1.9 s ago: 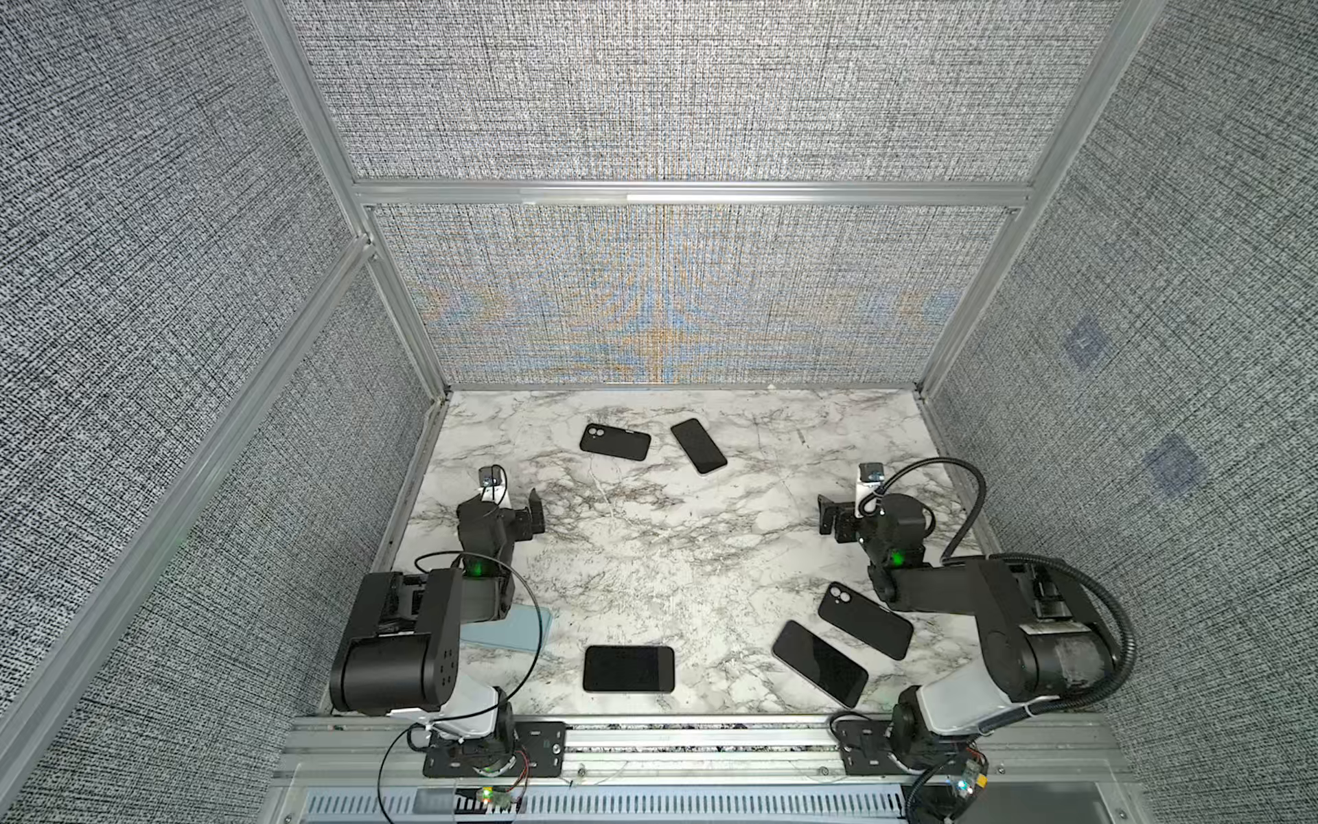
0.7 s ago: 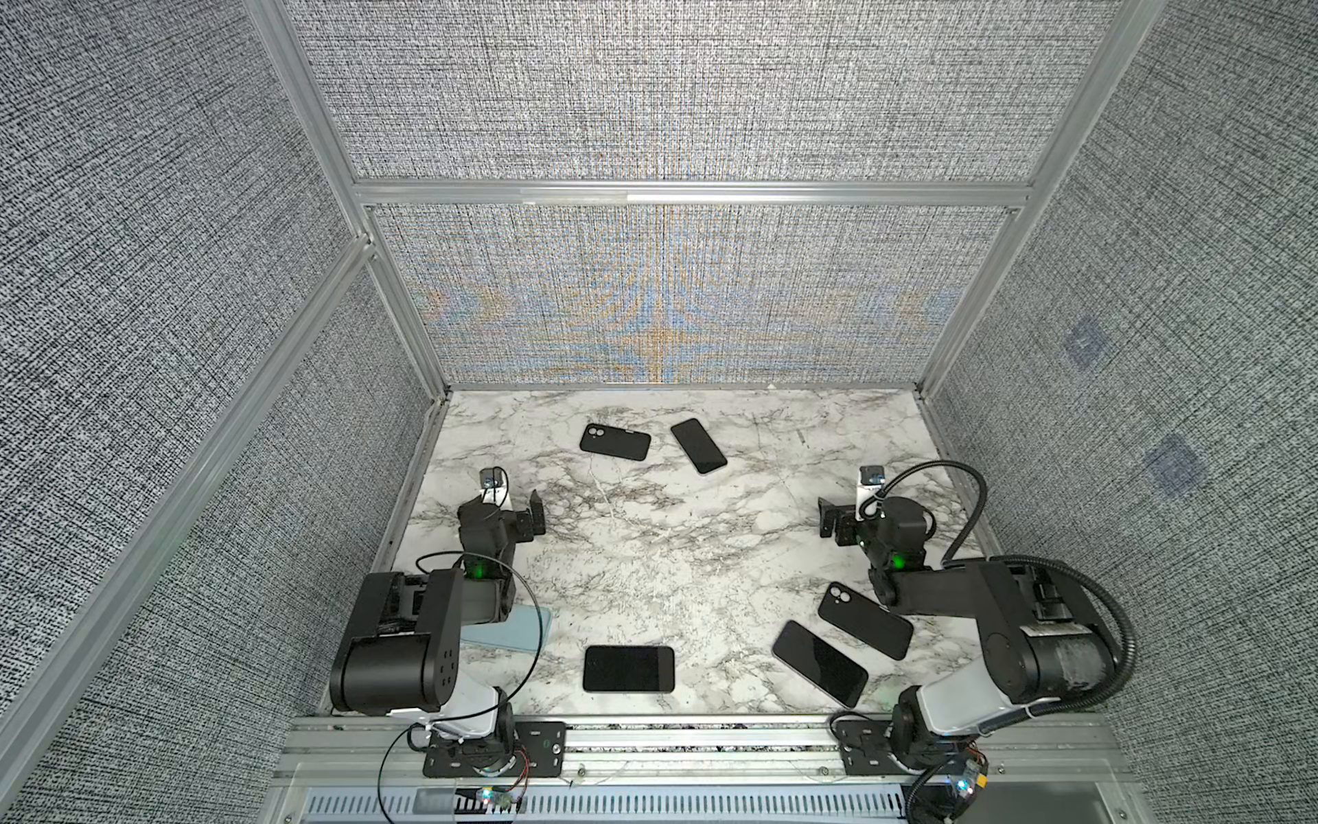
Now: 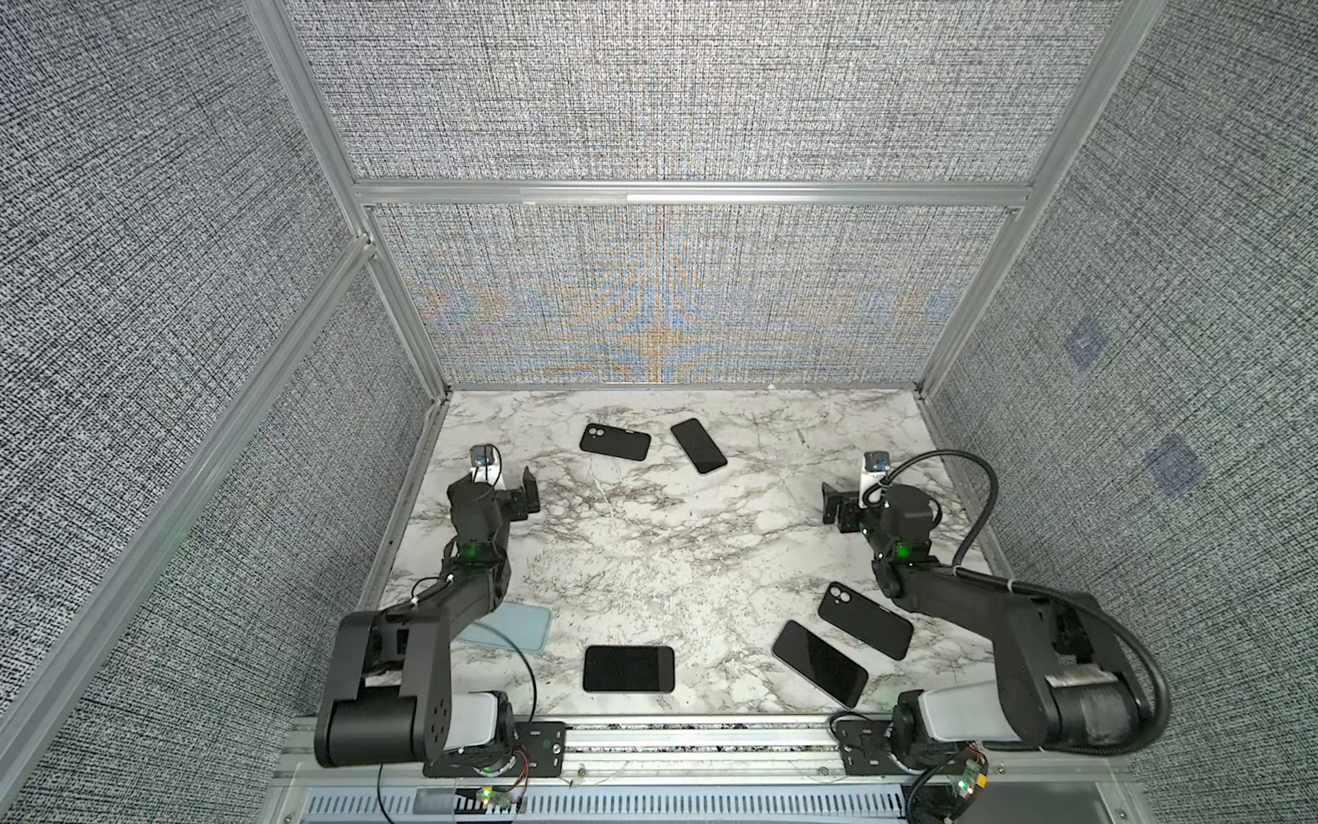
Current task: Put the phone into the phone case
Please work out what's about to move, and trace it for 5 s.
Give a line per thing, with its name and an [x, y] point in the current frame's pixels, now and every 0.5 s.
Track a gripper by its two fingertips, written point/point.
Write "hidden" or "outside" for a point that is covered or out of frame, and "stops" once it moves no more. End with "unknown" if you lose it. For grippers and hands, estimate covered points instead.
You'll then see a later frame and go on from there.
black smartphone: [698, 445] [698, 445] [698, 445] [698, 445] [698, 445] [698, 445] [698, 445] [700, 445] [700, 455] [702, 470] [715, 486]
robot's left gripper: [472, 473]/[524, 468] [496, 459]/[547, 452] [521, 464]/[569, 452] [552, 452]/[596, 439] [560, 454]/[602, 442] [561, 458]/[602, 447] [565, 463]/[605, 451] [555, 451]/[594, 443] [564, 440]/[591, 438] [573, 438]/[593, 436] [584, 438]/[593, 438]
robot's right gripper: [824, 482]/[873, 479] [759, 454]/[807, 440] [723, 459]/[767, 447] [705, 455]/[745, 444] [695, 461]/[734, 449] [690, 460]/[728, 447] [691, 462]/[728, 449] [693, 458]/[722, 449] [692, 468]/[719, 459] [696, 484]/[723, 475] [707, 499]/[735, 490]

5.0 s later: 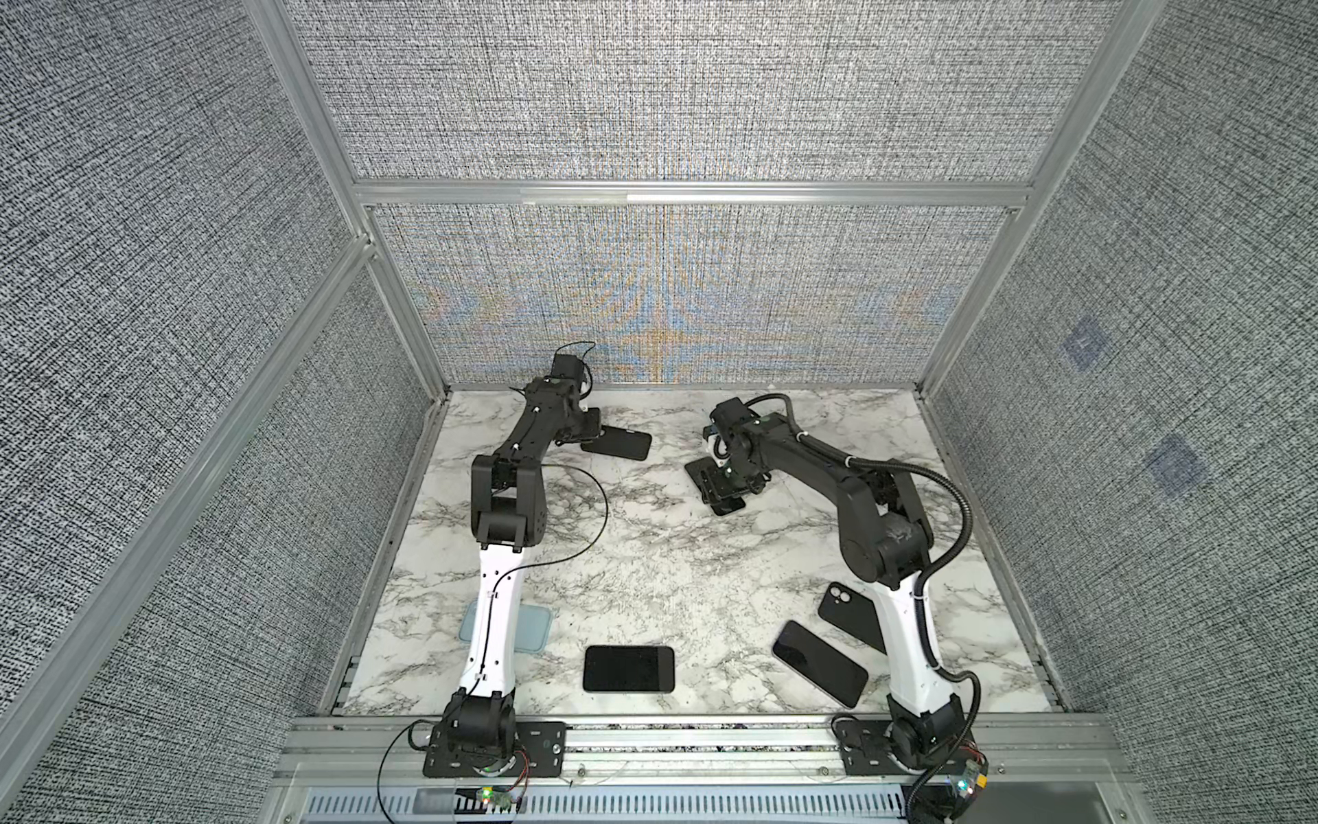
black phone case: [616, 443] [623, 455] [637, 500] [647, 536] [649, 538] [650, 539] [658, 534] stops
black smartphone: [715, 486] [722, 492] [727, 500] [729, 506] [729, 509] [729, 512] [732, 514] [737, 519] [733, 520] [718, 522] [698, 523]
robot's left gripper: [584, 438]/[593, 438] [590, 447]/[590, 447] [601, 487]/[602, 487] [609, 529]/[611, 530] [592, 543]/[624, 545] [616, 554]/[647, 544] [627, 529]/[657, 521] [628, 524]/[657, 515] [643, 526]/[664, 516] [663, 515]/[680, 503] [667, 515]/[681, 505]
robot's right gripper: [707, 500]/[735, 490] [716, 506]/[745, 497] [725, 513]/[754, 505] [720, 521]/[749, 512] [719, 525]/[748, 516] [720, 527]/[749, 518] [725, 531]/[755, 523] [729, 536]/[760, 528] [721, 535]/[751, 526] [710, 539]/[740, 528] [688, 541]/[716, 527]

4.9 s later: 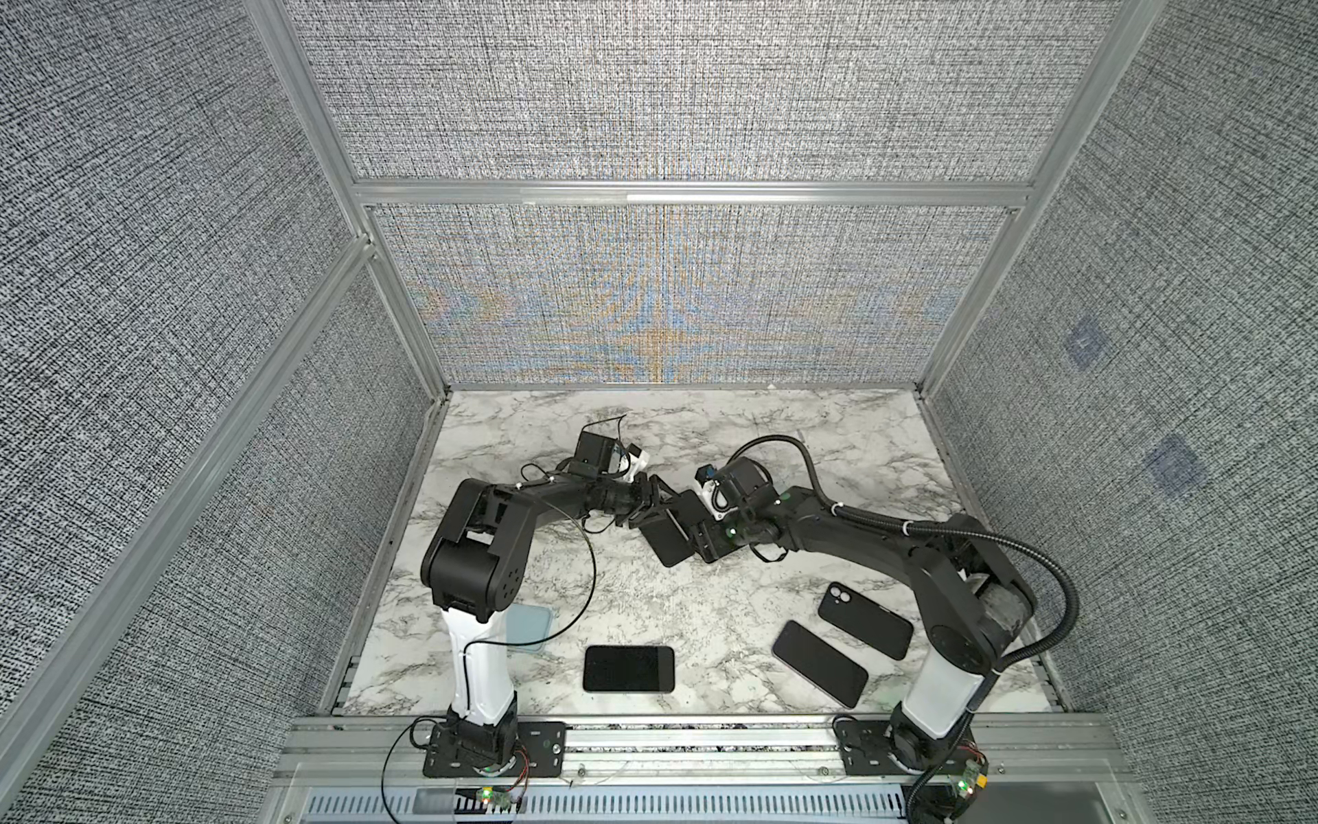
black smartphone: [700, 523] [688, 523] [682, 523] [676, 521] [671, 510] [674, 494] [678, 485] stops
robot's left gripper: [667, 514]/[683, 502] [666, 509]/[672, 505] [664, 509]/[666, 507] [658, 511]/[660, 509] [653, 499]/[654, 497] [654, 479]/[654, 477] [654, 480]/[654, 478] [658, 479]/[658, 477] [660, 480]/[660, 478] [661, 478]/[661, 476] [660, 491]/[662, 478]
robot's right gripper: [692, 542]/[721, 529] [681, 543]/[709, 528] [675, 544]/[703, 528] [669, 540]/[701, 520] [678, 531]/[714, 511] [692, 532]/[723, 536] [702, 515]/[716, 532] [708, 493]/[713, 509] [710, 491]/[712, 500] stops

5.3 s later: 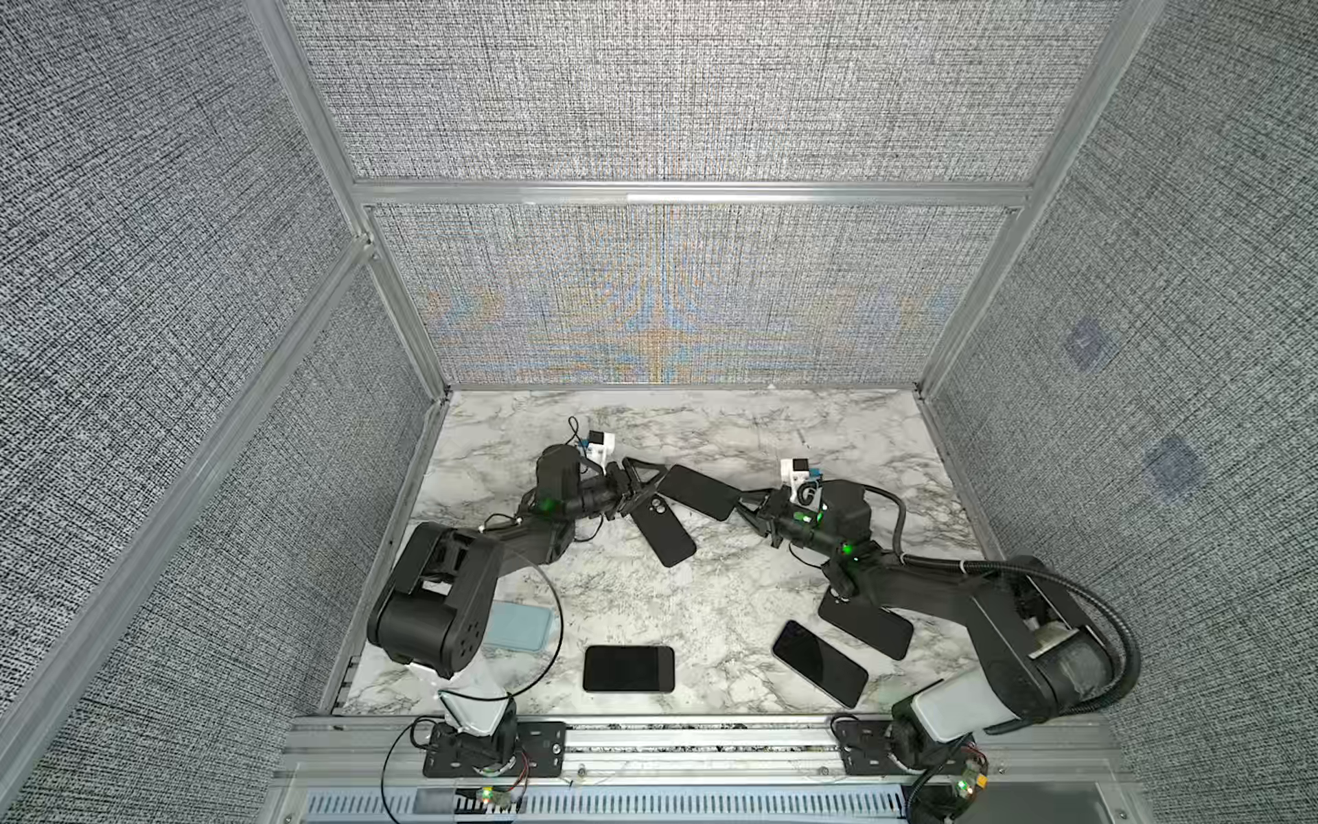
black smartphone: [700, 492] [713, 511] [715, 524] [719, 530] [718, 534] [715, 531] [712, 529] [705, 530] [697, 531] [689, 532] [682, 533]
robot's left gripper: [654, 485]/[665, 470] [624, 491]/[652, 487] [630, 484]/[654, 493] [634, 497]/[651, 504] [636, 505]/[642, 508] [630, 516]/[633, 517] [623, 530]/[624, 531] [621, 550]/[623, 550] [616, 552]/[629, 549] [609, 543]/[629, 537] [614, 537]/[637, 527]
robot's right gripper: [729, 496]/[729, 498] [740, 512]/[741, 514] [745, 523]/[746, 525] [747, 531]/[748, 533] [746, 532]/[747, 534] [743, 530]/[745, 531] [741, 529]/[742, 530] [732, 524]/[733, 526] [720, 520]/[721, 521] [714, 520]/[716, 521] [701, 514]/[702, 516]

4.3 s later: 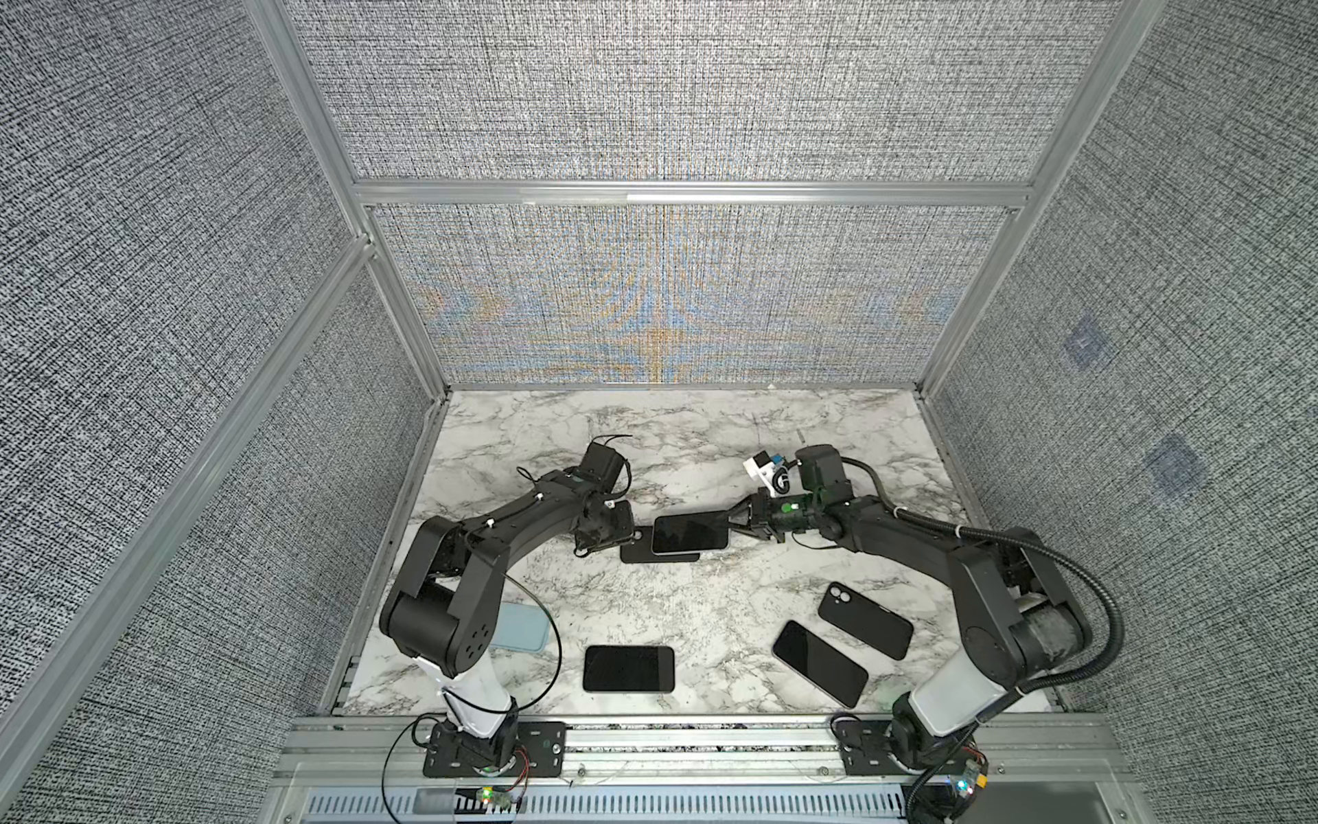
black smartphone: [692, 531] [685, 533] [678, 534] [671, 536] [669, 538] stops
robot's right gripper: [717, 520]/[718, 522] [707, 513]/[709, 514] [698, 517]/[700, 518] [697, 521]/[699, 522] [695, 525]/[697, 526] [694, 529]/[695, 531] [687, 531]/[688, 532] [684, 532]/[685, 533] [682, 535]/[687, 538] stops

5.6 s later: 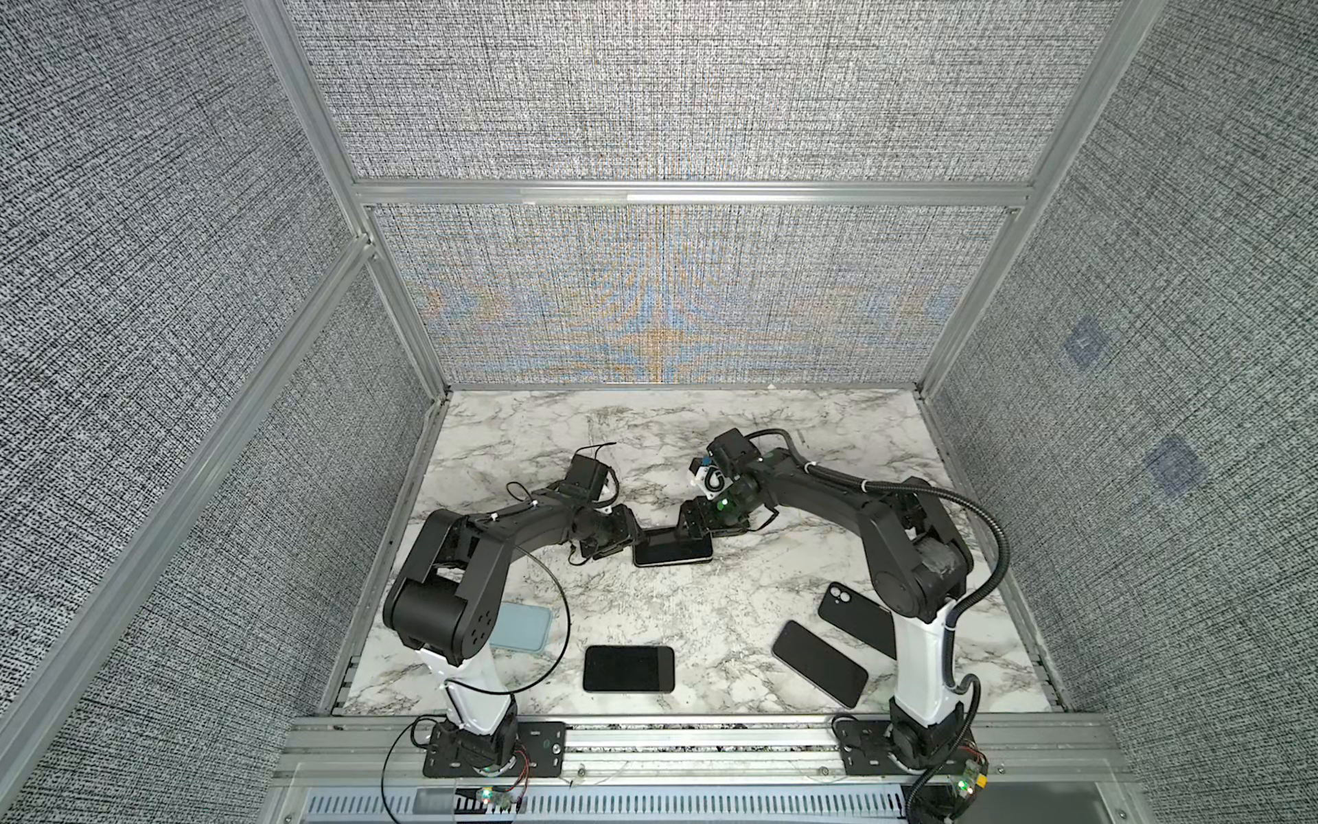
robot's right gripper: [677, 537]/[707, 535] [673, 545]/[704, 537] [673, 547]/[713, 534] [675, 543]/[716, 529] [690, 541]/[727, 527] [705, 549]/[732, 543] [704, 551]/[724, 546] [706, 557]/[721, 554] [705, 562]/[716, 560] stops

